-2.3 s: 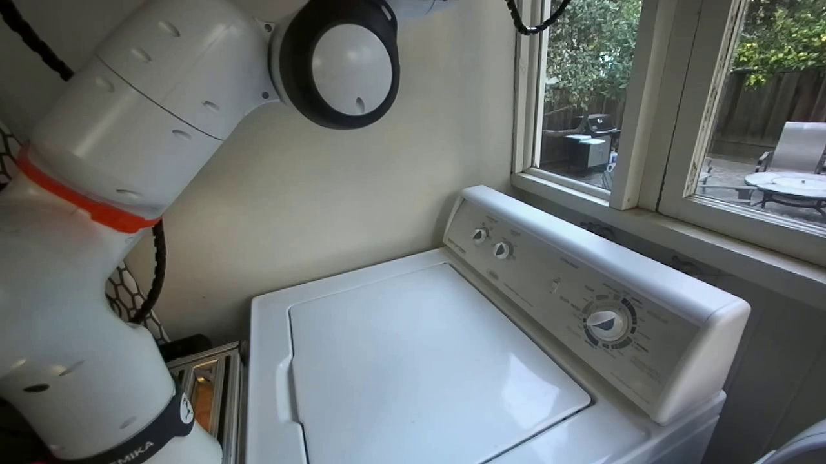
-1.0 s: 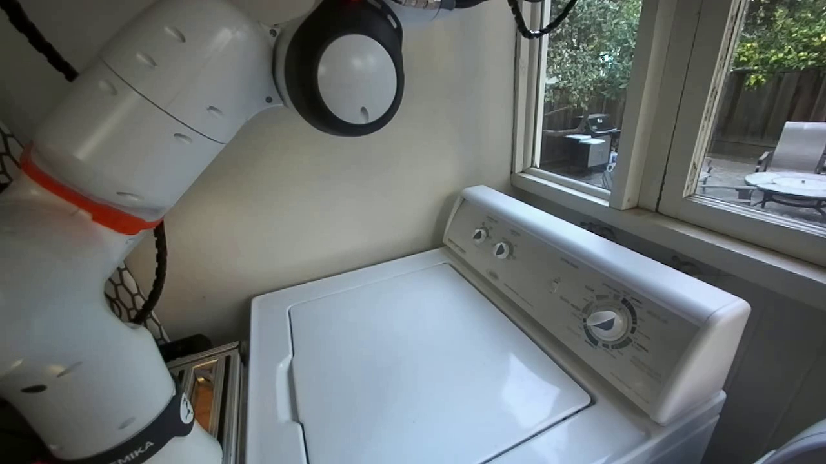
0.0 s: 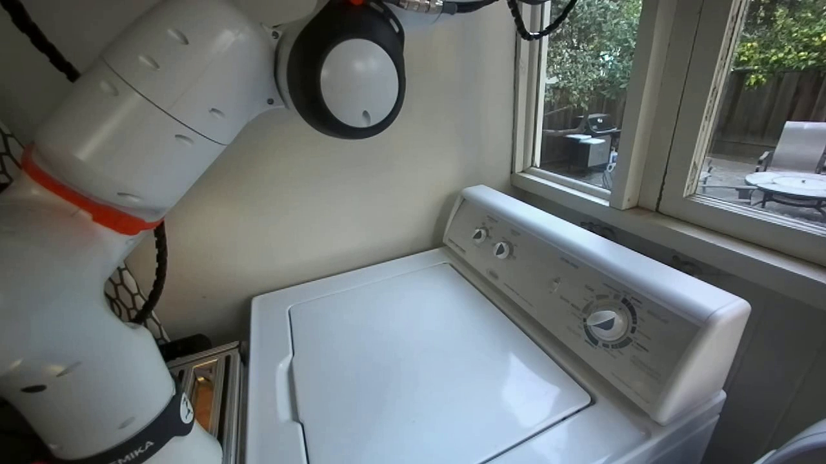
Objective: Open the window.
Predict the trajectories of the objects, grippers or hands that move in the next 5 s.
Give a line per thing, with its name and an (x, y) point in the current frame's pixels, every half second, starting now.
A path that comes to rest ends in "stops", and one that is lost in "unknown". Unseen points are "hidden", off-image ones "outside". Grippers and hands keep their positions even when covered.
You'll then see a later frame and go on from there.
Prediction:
white-framed window sash: (756, 121) (756, 121) (756, 121) (751, 124) (745, 126) (739, 130) (732, 135) stops

